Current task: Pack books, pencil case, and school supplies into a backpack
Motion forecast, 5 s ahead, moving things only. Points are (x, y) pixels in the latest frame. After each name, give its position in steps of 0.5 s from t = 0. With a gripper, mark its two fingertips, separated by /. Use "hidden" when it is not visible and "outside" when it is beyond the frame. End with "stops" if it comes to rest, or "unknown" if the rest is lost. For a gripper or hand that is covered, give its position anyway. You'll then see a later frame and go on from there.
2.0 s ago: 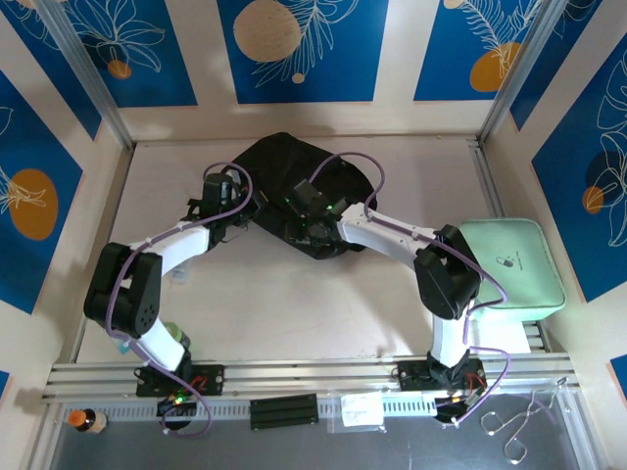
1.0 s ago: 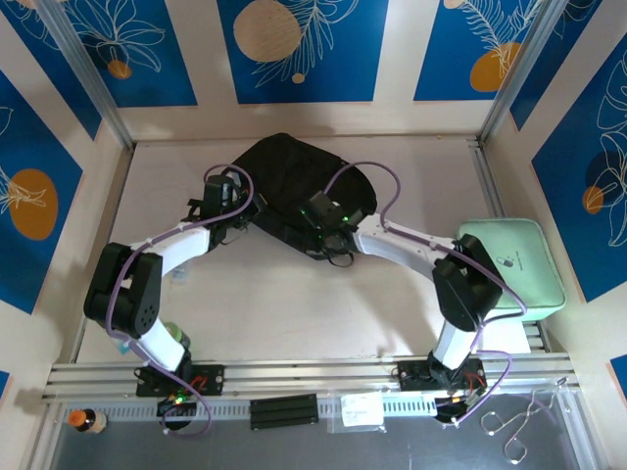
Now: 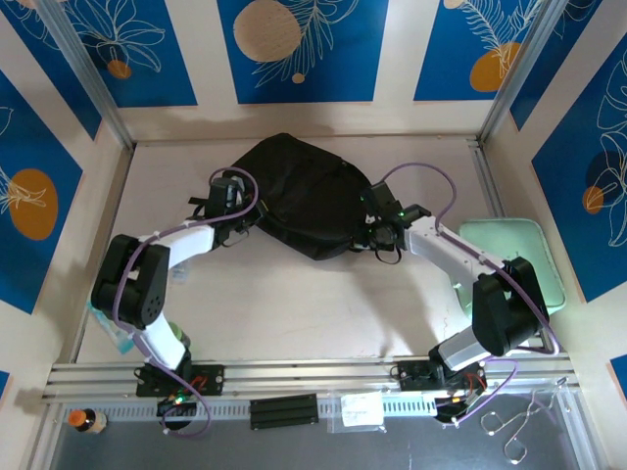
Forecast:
black backpack: (300, 196) (293, 192) (286, 189) (281, 186) (280, 186) (279, 186) (288, 186) (301, 185) (296, 187) stops
left gripper: (263, 206)/(266, 211) (259, 208)/(263, 213) (255, 211)/(259, 216) (253, 214)/(257, 220) (260, 223)/(264, 228) (267, 231)/(270, 236) (269, 230)/(272, 235) (263, 222)/(266, 228) (244, 214)/(245, 224) (261, 224)/(256, 240) (266, 230)/(265, 239)
right gripper: (351, 247)/(352, 241) (328, 241)/(329, 235) (306, 235)/(305, 228) (289, 232)/(288, 225) (292, 239)/(292, 233) (296, 247)/(296, 240) (316, 247)/(316, 240) (317, 253)/(317, 246) (279, 251)/(278, 244) (281, 250)/(280, 244) (298, 248)/(297, 241)

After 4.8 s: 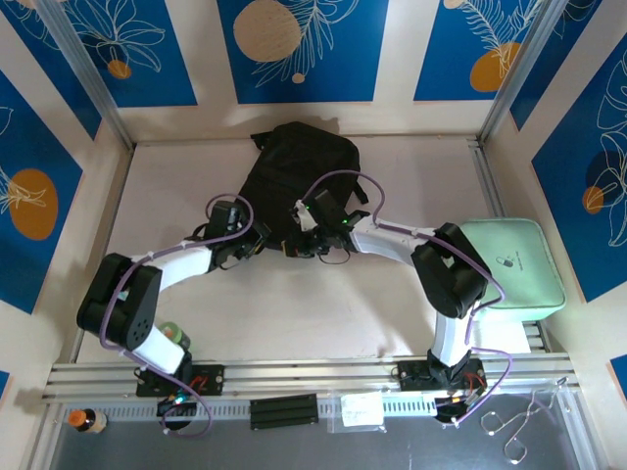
black backpack: (296, 187) (297, 187) (296, 194) (295, 202) (298, 216) stops
left gripper: (267, 229)/(265, 240) (265, 232)/(265, 238) (269, 242)/(270, 248) (274, 254)/(275, 261) (285, 260)/(285, 269) (319, 212)/(318, 223) (323, 210)/(321, 218) (327, 209)/(324, 213) (326, 208)/(323, 212) (323, 205)/(320, 210) (317, 206)/(315, 211)
right gripper: (285, 253)/(284, 246) (317, 241)/(317, 234) (329, 232)/(331, 225) (342, 225)/(345, 218) (359, 226)/(358, 215) (367, 220)/(353, 206) (364, 225)/(348, 211) (361, 231)/(344, 215) (359, 231)/(342, 216) (353, 235)/(339, 222) (344, 232)/(342, 226)

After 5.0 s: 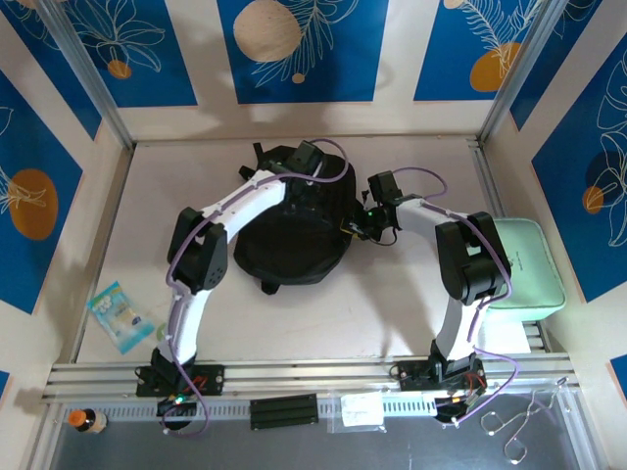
black backpack: (298, 216) (306, 216) (315, 224) (315, 224) (322, 217) stops
clear plastic pencil case: hidden hidden (185, 261) (185, 261) (185, 261) (187, 261) (189, 261) (214, 247) (254, 230) (285, 218) (310, 207)
left gripper: (317, 206)/(315, 211) (275, 200)/(274, 206) (283, 213)/(282, 220) (233, 212)/(232, 227) (207, 236)/(166, 253) (201, 240)/(171, 252) (196, 244)/(177, 252) (216, 230)/(205, 239) (253, 211)/(251, 220) (276, 202)/(276, 210) (287, 197)/(288, 205)
right gripper: (344, 232)/(342, 226) (353, 217)/(354, 211) (347, 198)/(347, 189) (326, 236)/(326, 227) (344, 226)/(343, 218) (344, 225)/(342, 218) (345, 225)/(341, 217) (315, 231)/(306, 207) (280, 238)/(274, 217) (286, 233)/(284, 222) (312, 223)/(311, 213)

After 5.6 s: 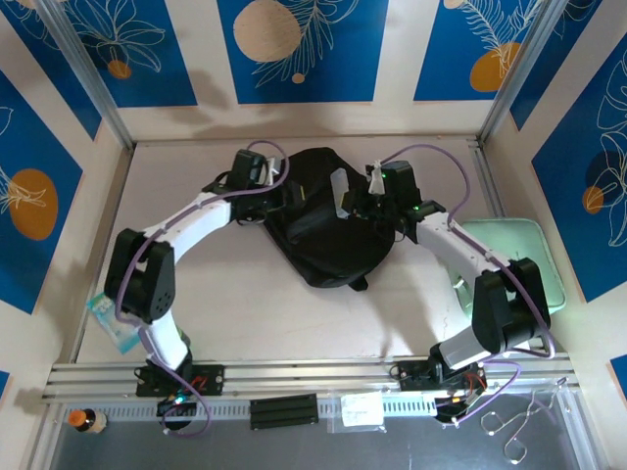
clear plastic pencil case: (340, 193) (349, 198) (342, 205) (334, 207) (340, 225) (340, 226) (330, 208) (327, 202) hidden hidden hidden
left gripper: (302, 191)/(302, 199) (312, 205)/(311, 212) (318, 214)/(316, 221) (325, 222)/(321, 228) (325, 223)/(322, 230) (323, 213)/(320, 220) (319, 211)/(317, 218) (311, 207)/(309, 214) (303, 206)/(302, 213) (296, 207)/(296, 214) (279, 204)/(282, 211)
right gripper: (344, 210)/(344, 202) (351, 213)/(351, 205) (346, 215)/(347, 207) (338, 214)/(342, 206) (344, 230)/(348, 222) (345, 232)/(348, 224) (335, 215)/(339, 207) (340, 218)/(344, 208) (336, 215)/(339, 206) (331, 211)/(333, 204) (322, 217)/(320, 208)

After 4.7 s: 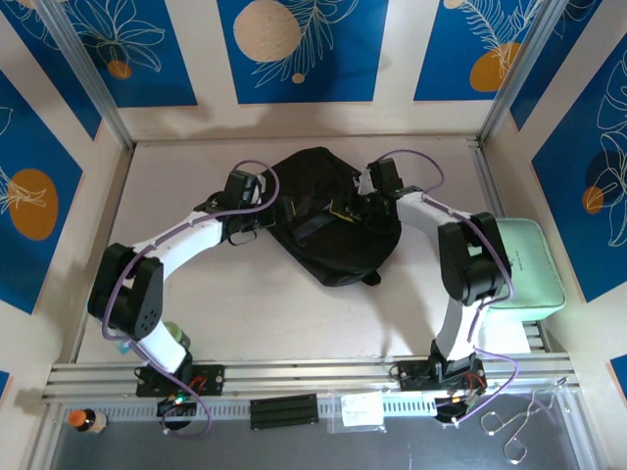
left gripper: (293, 207)/(294, 213) (271, 203)/(274, 211) (250, 201)/(255, 209) (251, 202)/(256, 210) (261, 203)/(257, 217) (276, 206)/(269, 222) (291, 210)/(294, 216) stops
right gripper: (330, 211)/(332, 204) (315, 223)/(311, 212) (297, 237)/(287, 221) (295, 237)/(288, 223) (297, 227)/(293, 216) (299, 218)/(295, 210) (299, 217)/(297, 210) (323, 206)/(323, 198) (323, 206)/(322, 199) (316, 210)/(314, 202) (331, 202)/(332, 194)

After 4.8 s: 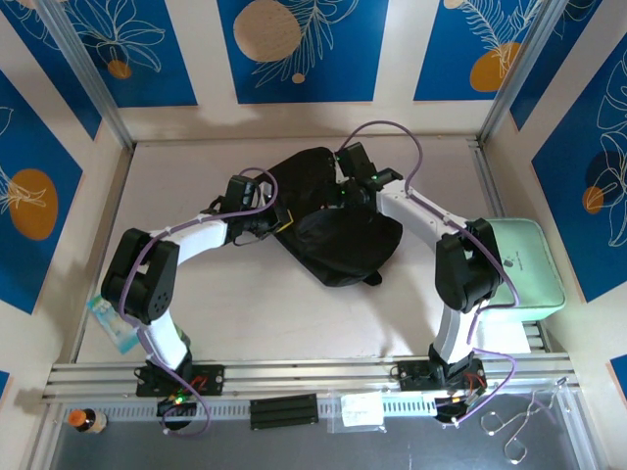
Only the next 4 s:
black backpack: (326, 216) (327, 216) (328, 215) (304, 215) stops
left gripper: (289, 214)/(292, 221) (291, 213)/(293, 220) (291, 212)/(294, 219) (261, 181)/(263, 189) (238, 173)/(236, 187) (202, 217)/(162, 233) (194, 233)/(140, 246) (206, 231)/(154, 237) (218, 229)/(168, 227)
right gripper: (323, 207)/(323, 199) (342, 194)/(344, 187) (351, 185)/(353, 178) (331, 198)/(333, 190) (350, 190)/(349, 175) (391, 212)/(431, 217) (404, 221)/(463, 230) (399, 220)/(460, 226) (394, 219)/(457, 221)

